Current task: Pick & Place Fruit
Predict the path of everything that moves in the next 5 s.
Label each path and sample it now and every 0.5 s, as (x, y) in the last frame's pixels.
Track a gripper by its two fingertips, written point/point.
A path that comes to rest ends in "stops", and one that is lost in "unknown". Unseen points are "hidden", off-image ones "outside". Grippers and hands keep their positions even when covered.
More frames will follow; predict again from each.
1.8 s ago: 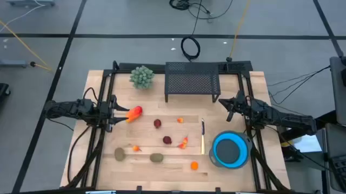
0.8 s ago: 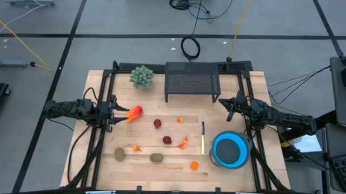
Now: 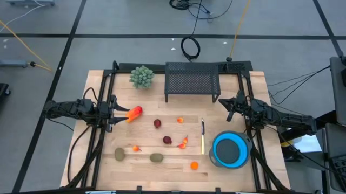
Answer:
robot's right gripper: (219, 100)/(219, 100) (219, 100)/(219, 100) (219, 100)/(219, 100) (219, 99)/(219, 99) (216, 107)/(216, 107) (216, 121)/(216, 120) (229, 129)/(229, 129) (231, 128)/(231, 128) (232, 133)/(229, 125) (231, 136)/(229, 127) (230, 135)/(229, 129)

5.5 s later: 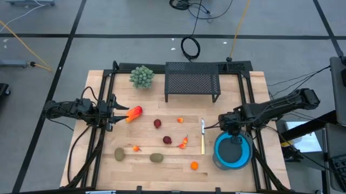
blue and gray collapsible bowl: (232, 150) (218, 141) (203, 131) (189, 122) (186, 101) (183, 79) (186, 66) (187, 57) (184, 56) (181, 59) (180, 61)
robot's left gripper: (130, 110)/(129, 117) (129, 108)/(128, 115) (120, 99)/(118, 107) (119, 97)/(117, 105) (132, 94)/(132, 101) (144, 91)/(146, 98) (158, 82)/(163, 88) (165, 71)/(172, 75) (165, 68)/(171, 72) (163, 66)/(170, 69) (167, 67)/(167, 67)
robot's right gripper: (228, 134)/(228, 134) (219, 132)/(219, 132) (201, 119)/(201, 119) (195, 99)/(195, 99) (195, 80)/(195, 80) (196, 71)/(196, 71) (203, 56)/(203, 56) (206, 54)/(206, 54) (204, 54)/(204, 54) (199, 57)/(199, 57) (196, 60)/(197, 59)

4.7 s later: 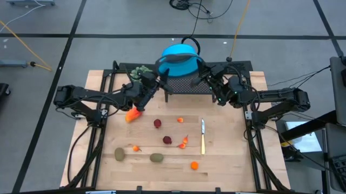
blue and gray collapsible bowl: (180, 60) (181, 62) (178, 58) (177, 56) (179, 58) (177, 62) (177, 68) (178, 70) (181, 70) (185, 70) (182, 71)
robot's left gripper: (164, 66)/(169, 68) (167, 66)/(167, 66) (164, 62)/(164, 62) (166, 62)/(166, 62) (167, 62)/(167, 62) (165, 70)/(165, 70) (165, 75)/(165, 75) (166, 78)/(166, 78) (170, 78)/(170, 78) (170, 76)/(170, 76) (168, 76)/(168, 76)
robot's right gripper: (199, 58)/(199, 58) (194, 62)/(197, 60) (197, 65)/(203, 61) (205, 73)/(211, 67) (211, 86)/(215, 79) (216, 98)/(217, 94) (219, 101)/(219, 101) (223, 103)/(223, 103) (222, 104)/(222, 104) stops

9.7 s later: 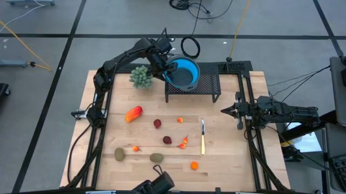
robot's left gripper: (165, 82)/(171, 80) (164, 78)/(170, 77) (157, 74)/(163, 73) (153, 83)/(156, 83) (157, 92)/(157, 93) (155, 110)/(155, 110) (145, 114)/(145, 114) (132, 111)/(132, 111) (129, 112)/(129, 112) (129, 112)/(130, 113) (126, 106)/(132, 114)

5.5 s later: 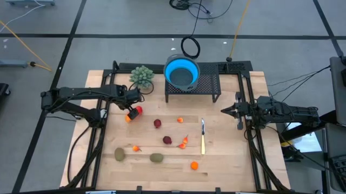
red-orange mango: (134, 114) (134, 114) (134, 114) (134, 114) (133, 114) (134, 114) (136, 113) (139, 112) (156, 114) (162, 111) (161, 107)
robot's left gripper: (125, 103)/(133, 113) (127, 105)/(134, 115) (129, 107)/(136, 117) (128, 110)/(136, 119) (126, 113)/(135, 121) (129, 114)/(133, 119) (129, 114)/(134, 119) (138, 110)/(142, 115) (159, 114)/(160, 120) (172, 110)/(169, 117) (159, 104)/(151, 114)

